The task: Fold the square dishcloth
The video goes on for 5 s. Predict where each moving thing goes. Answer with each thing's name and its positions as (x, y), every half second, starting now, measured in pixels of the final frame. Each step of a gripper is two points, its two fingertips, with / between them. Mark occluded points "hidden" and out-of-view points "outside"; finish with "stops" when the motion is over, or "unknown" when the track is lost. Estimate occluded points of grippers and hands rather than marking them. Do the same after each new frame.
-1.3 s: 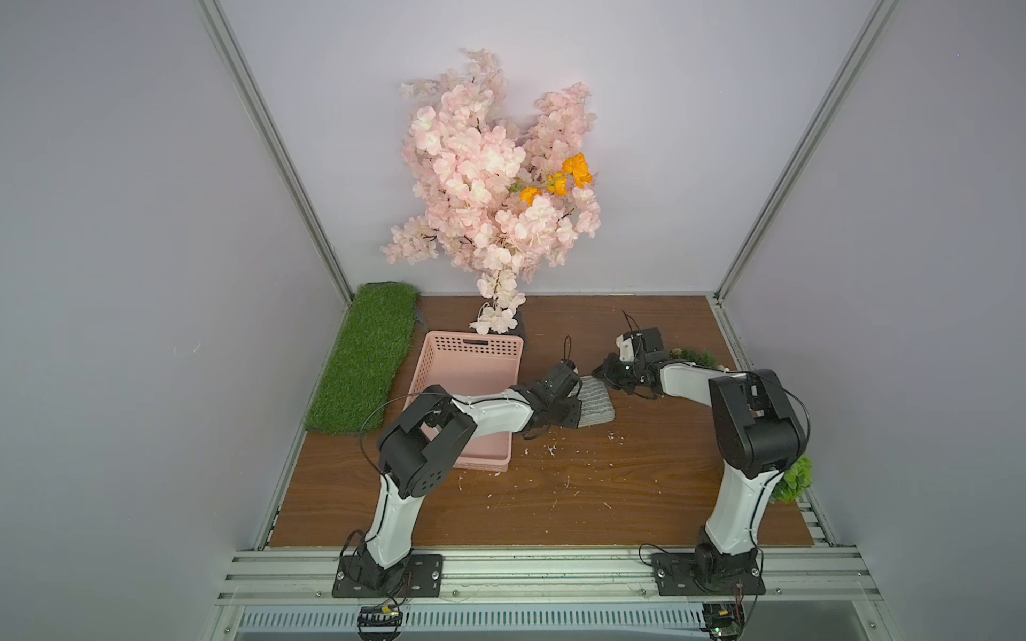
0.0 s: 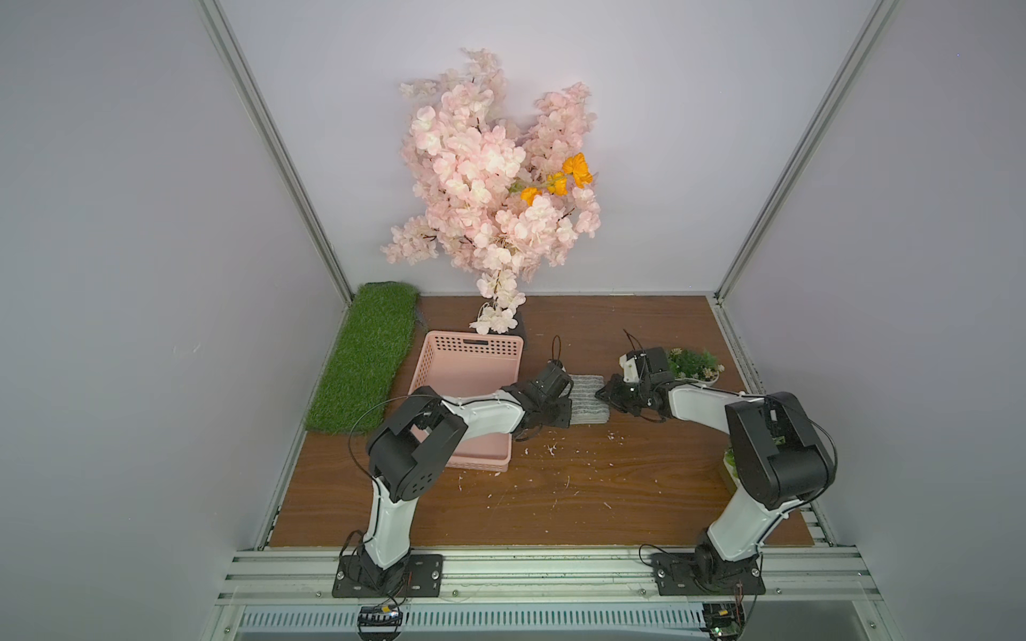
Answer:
robot's left gripper: (558, 411)/(567, 412) (549, 382)/(577, 386) (490, 373)/(529, 372) (431, 379)/(469, 372) (407, 377)/(446, 372) (408, 373)/(447, 373) (390, 378)/(431, 377) stops
robot's right gripper: (597, 396)/(600, 398) (607, 364)/(626, 372) (643, 348)/(680, 360) (679, 378)/(721, 391) (680, 387)/(723, 398) (668, 374)/(709, 381) (664, 374)/(704, 379) (664, 370)/(705, 374) (655, 368)/(694, 368) stops

